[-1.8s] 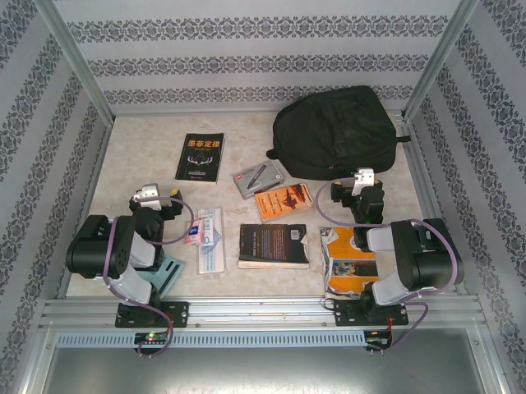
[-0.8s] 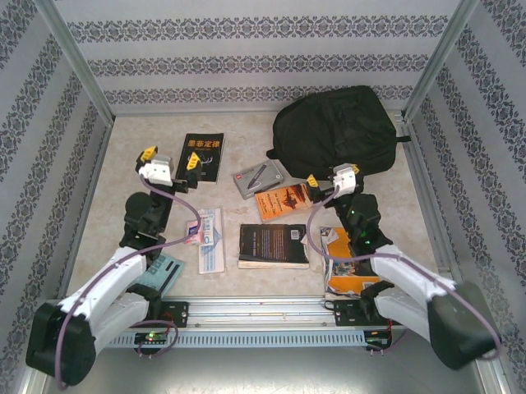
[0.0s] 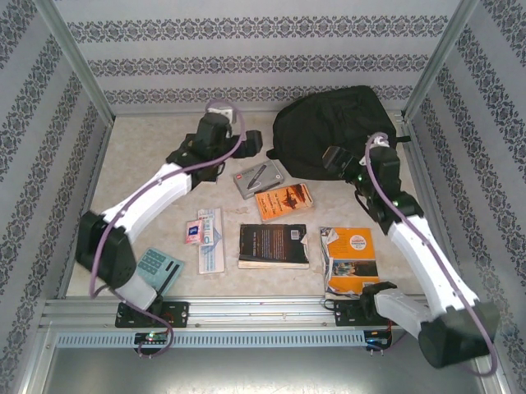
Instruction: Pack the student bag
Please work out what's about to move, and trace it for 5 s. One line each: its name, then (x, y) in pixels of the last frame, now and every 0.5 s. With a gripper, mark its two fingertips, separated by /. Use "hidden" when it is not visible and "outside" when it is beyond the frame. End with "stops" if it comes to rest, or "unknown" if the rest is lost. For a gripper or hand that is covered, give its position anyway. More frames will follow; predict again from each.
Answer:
black backpack: (335, 135) (335, 135) (333, 136) (330, 137) (324, 139) (320, 139) (318, 139) (315, 139) (311, 139) (314, 138) (318, 137)
grey pen box: (258, 179) (258, 179) (258, 179) (258, 179) (251, 183) (248, 184) (247, 185) (246, 186) stops
robot's left gripper: (227, 139)/(256, 138) (259, 156)/(283, 150) (275, 156)/(293, 154) (275, 159)/(284, 158) (262, 168)/(271, 168) (261, 163)/(274, 162) (291, 146)/(306, 141) (291, 166)/(304, 163) (292, 170)/(302, 167) (297, 172)/(297, 172) (285, 157)/(285, 157)
robot's right gripper: (331, 152)/(355, 165) (342, 159)/(361, 180) (348, 165)/(362, 186) (344, 168)/(356, 186) (329, 170)/(334, 185) (317, 174)/(319, 180) (317, 175)/(317, 176) (315, 173)/(315, 174) (309, 173)/(309, 174) (311, 175)/(312, 177) (322, 171)/(323, 172)

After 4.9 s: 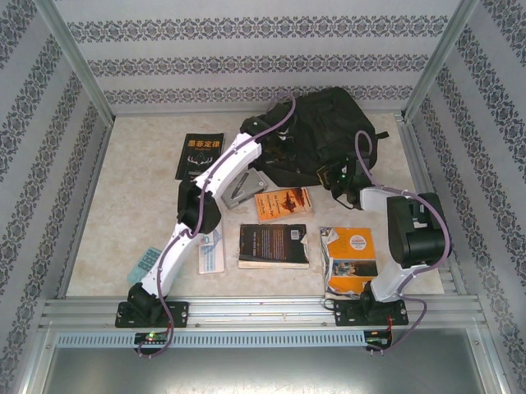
black backpack: (317, 138) (323, 135) (325, 135) (325, 135) (330, 136) (332, 141) stops
robot's left gripper: (287, 158)/(287, 158) (278, 152)/(278, 152) (280, 152)/(280, 152) (293, 148)/(293, 148) (309, 151)/(309, 151) (317, 166)/(317, 166) (318, 170)/(318, 170) (315, 172)/(315, 172) (301, 169)/(301, 169) (269, 163)/(269, 163) (276, 140)/(276, 140)
robot's right gripper: (320, 173)/(320, 175) (328, 167)/(328, 168) (327, 161)/(336, 173) (326, 158)/(332, 175) (326, 156)/(330, 175) (330, 179)/(335, 194) (331, 170)/(335, 184) (327, 184)/(327, 184) (326, 185)/(326, 186) (331, 189)/(332, 190) (340, 180)/(341, 181)

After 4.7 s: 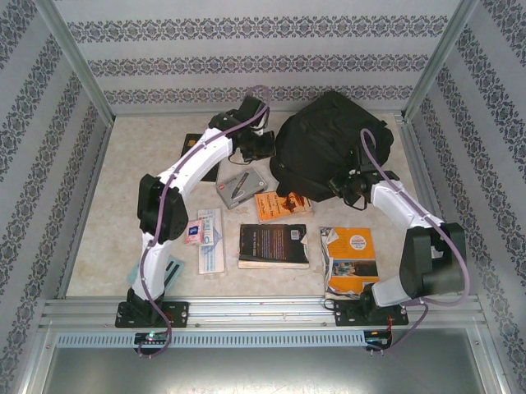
black backpack: (330, 148) (334, 143) (339, 146) (344, 151) stops
robot's left gripper: (269, 154)/(269, 154) (277, 144)/(277, 144) (298, 154)/(299, 154) (309, 154)/(309, 154) (324, 167)/(324, 167) (323, 166)/(323, 166) (323, 166)/(323, 166) (322, 167)/(323, 167) (317, 166)/(317, 166) (317, 166)/(317, 166) (309, 161)/(309, 161)
robot's right gripper: (333, 186)/(333, 187) (340, 178)/(347, 185) (312, 162)/(324, 171) (338, 178)/(342, 190) (338, 187)/(340, 203) (338, 184)/(340, 199) (339, 181)/(340, 195) (337, 183)/(338, 191) (337, 185)/(339, 194) (334, 184)/(335, 196) (332, 191)/(332, 192)

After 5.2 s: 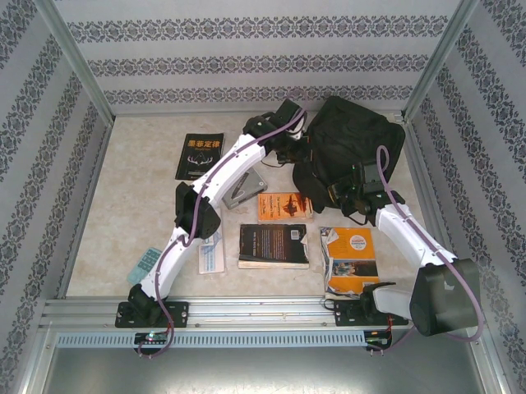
black backpack: (348, 151) (348, 151) (348, 150) (335, 148) (310, 150) (314, 174) stops
robot's left gripper: (305, 158)/(306, 158) (296, 144)/(296, 144) (295, 140)/(295, 140) (295, 126)/(295, 126) (269, 119)/(269, 119) (280, 178)/(280, 178) (288, 177)/(288, 177) (285, 181)/(285, 181) (281, 180)/(281, 180) (278, 178)/(278, 178) (277, 179)/(277, 179)
robot's right gripper: (331, 192)/(332, 192) (332, 193)/(332, 193) (332, 192)/(332, 192) (327, 179)/(327, 179) (301, 175)/(302, 175) (327, 203)/(339, 210) (308, 207)/(314, 221) (303, 196)/(308, 214) (308, 205)/(309, 209) (299, 187)/(311, 191) (298, 192)/(308, 192)

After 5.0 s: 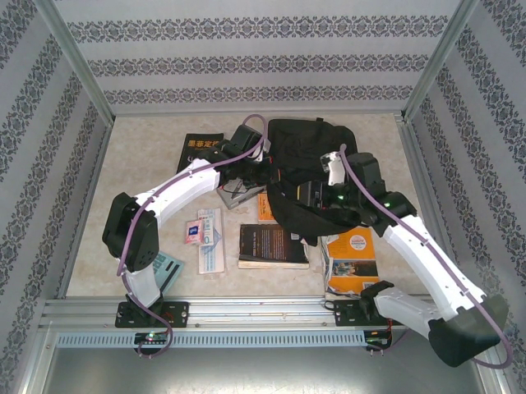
black backpack: (314, 178) (312, 178) (311, 178) (310, 176) (309, 173) (307, 170) stops
robot's left gripper: (277, 179)/(277, 179) (277, 176)/(277, 176) (275, 176)/(275, 176) (259, 162)/(259, 162) (256, 143)/(256, 143) (254, 139)/(254, 139) (234, 134)/(251, 129) (204, 188)/(224, 184) (184, 231)/(212, 224) (189, 238)/(212, 231) (199, 240)/(207, 237)
robot's right gripper: (298, 192)/(308, 192) (280, 200)/(296, 199) (289, 206)/(291, 205) (290, 205)/(292, 205) (288, 205)/(294, 203) (290, 182)/(291, 182) (297, 139)/(298, 139) (291, 142)/(292, 142) (289, 152)/(289, 152) (287, 153)/(288, 153) (281, 158)/(282, 158)

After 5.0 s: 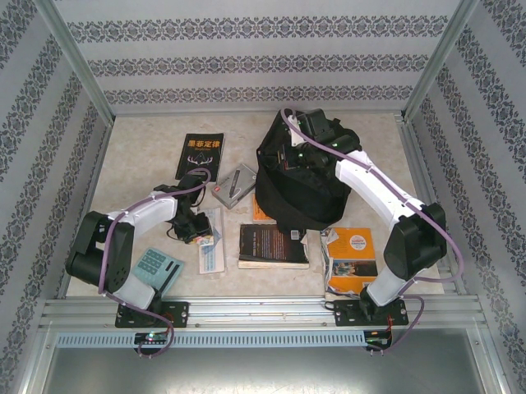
black backpack: (305, 171) (295, 166) stops
small pink packet: (201, 238) (202, 237) (203, 237) (204, 237) (204, 237) (204, 237) (204, 237) (204, 237) (206, 222) (229, 187) (257, 165)
robot's left gripper: (199, 240)/(207, 237) (200, 238)/(208, 235) (202, 237)/(210, 234) (203, 236)/(211, 234) (203, 237)/(211, 234) (203, 237)/(211, 233) (204, 237)/(211, 234) (204, 236)/(212, 232) (204, 230)/(212, 227) (233, 188)/(241, 185) (269, 162)/(276, 159)
robot's right gripper: (282, 158)/(282, 157) (254, 152)/(255, 152) (243, 176)/(256, 170) (265, 198)/(276, 189) (267, 198)/(276, 188) (266, 205)/(272, 198) (266, 207)/(274, 198) (262, 200)/(264, 198) (273, 178)/(274, 177) (288, 144)/(289, 144) (287, 133)/(288, 133)

